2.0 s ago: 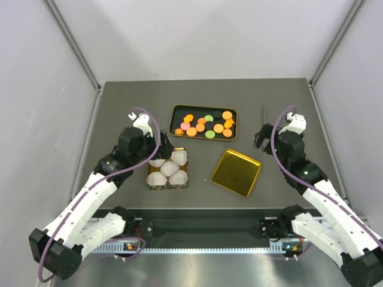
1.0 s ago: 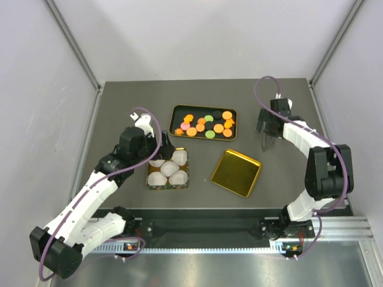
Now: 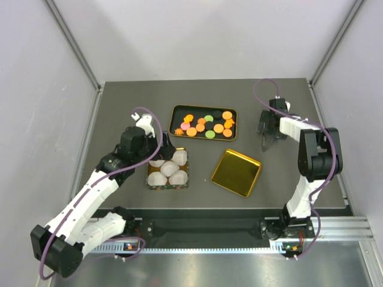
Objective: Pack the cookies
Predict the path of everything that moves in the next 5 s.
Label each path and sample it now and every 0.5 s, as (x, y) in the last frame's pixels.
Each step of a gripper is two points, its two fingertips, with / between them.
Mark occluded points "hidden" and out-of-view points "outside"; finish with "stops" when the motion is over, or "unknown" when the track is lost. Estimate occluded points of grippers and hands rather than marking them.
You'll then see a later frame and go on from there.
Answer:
metal tongs: (269, 128) (270, 125) (251, 119) (223, 121) (217, 127) (216, 131) (215, 134) (214, 135) (214, 135) (216, 131) (211, 130)
robot's left gripper: (155, 148)/(175, 149) (155, 149)/(175, 149) (154, 149)/(174, 150) (146, 151)/(167, 151) (144, 153)/(165, 153) stops
robot's right gripper: (261, 133)/(277, 137) (265, 132)/(274, 134) (254, 117)/(263, 118) (219, 128)/(226, 126) (216, 136)/(223, 134) (216, 139)/(223, 136) (213, 140)/(222, 137) (213, 143)/(221, 139) (213, 142)/(219, 140) (217, 137)/(222, 135) (218, 135)/(224, 133)

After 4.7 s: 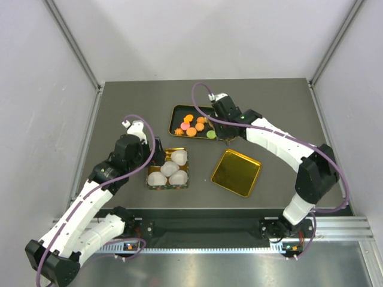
metal tongs: (218, 127) (205, 134) (188, 147) (172, 163) (170, 164) (169, 164) (185, 150) (199, 137) (200, 140) (200, 140) (201, 137)
black sandwich cookie: (212, 118) (197, 125) (177, 139) (159, 154) (157, 157) stops
robot's left gripper: (144, 154)/(165, 154) (143, 154)/(164, 153) (130, 127)/(154, 123) (122, 121)/(147, 116) (121, 123)/(146, 118) (122, 124)/(146, 119) (123, 124)/(147, 119) (124, 125)/(148, 121) stops
robot's right gripper: (219, 134)/(224, 132) (215, 135)/(220, 133) (187, 153)/(192, 150) (174, 168)/(179, 165) (171, 169)/(177, 164) (170, 168)/(178, 163) (186, 147)/(194, 142) (201, 144)/(209, 140) stops

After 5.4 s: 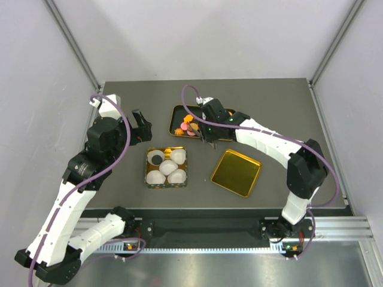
metal tongs: (202, 135) (199, 130) (188, 155) (190, 160) (190, 160) (190, 159) (191, 157) (197, 149) (207, 131) stops
round orange cookie: (193, 127) (187, 120) (174, 146) (177, 151) (178, 150) (179, 151) (180, 157) stops
robot's right gripper: (203, 138)/(208, 137) (200, 135)/(206, 133) (190, 159)/(195, 156) (192, 164)/(197, 161) (193, 163)/(198, 160) (192, 164)/(198, 160) (192, 164)/(199, 160) (200, 154)/(207, 150) (209, 137)/(216, 135) stops

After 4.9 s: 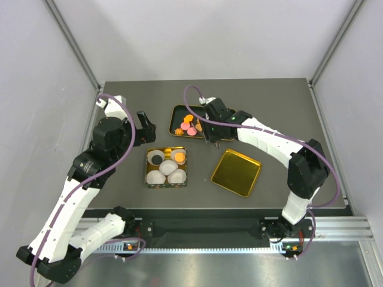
metal tongs: (205, 132) (206, 133) (207, 133) (208, 134) (208, 135) (209, 133) (209, 130) (197, 140) (183, 168) (184, 171) (194, 159)
small orange cookie: (199, 127) (200, 127) (200, 127) (200, 127) (200, 126) (201, 125) (200, 121) (183, 130) (167, 160) (172, 166) (171, 167)
robot's right gripper: (207, 139)/(214, 136) (208, 138)/(215, 136) (208, 139)/(215, 137) (209, 141)/(215, 138) (209, 140)/(216, 138) (210, 140)/(216, 138) (211, 134)/(216, 133) (195, 146)/(200, 143) (187, 174)/(191, 170) (186, 177)/(193, 171) (192, 166)/(200, 160)

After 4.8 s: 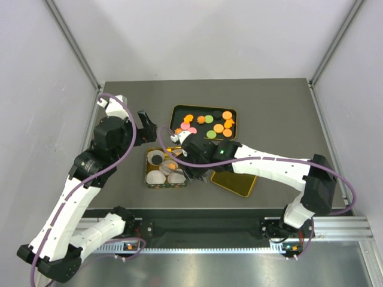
metal tongs: (184, 170) (207, 145) (220, 132) (223, 134) (225, 135) (225, 136) (225, 137) (225, 133) (221, 130) (200, 145) (174, 169)
round orange cookie: (218, 128) hidden hidden (218, 128) (218, 128) (218, 128) (218, 127) (218, 126) (213, 122) (186, 137) (155, 162)
robot's right gripper: (186, 176)/(194, 169) (211, 141)/(220, 137) (221, 139)/(229, 136) (224, 142)/(232, 140) (226, 141)/(233, 139) (226, 141)/(233, 139) (226, 142)/(232, 141) (225, 138)/(231, 136) (226, 134)/(232, 133) (198, 151)/(203, 148) (175, 176)/(180, 172)

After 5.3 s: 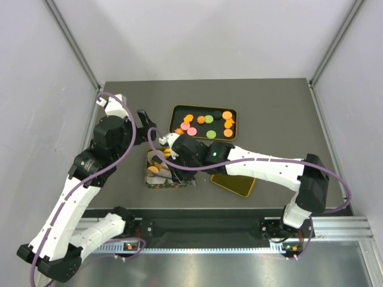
metal tongs: (171, 176) (170, 178) (170, 178) (172, 176) (183, 163) (211, 128) (211, 126) (209, 124) stops
robot's right gripper: (174, 180)/(178, 175) (173, 181)/(178, 176) (173, 182)/(179, 177) (173, 182)/(179, 177) (181, 168)/(187, 163) (215, 134)/(223, 132) (210, 133)/(217, 130) (209, 132)/(216, 130) stops

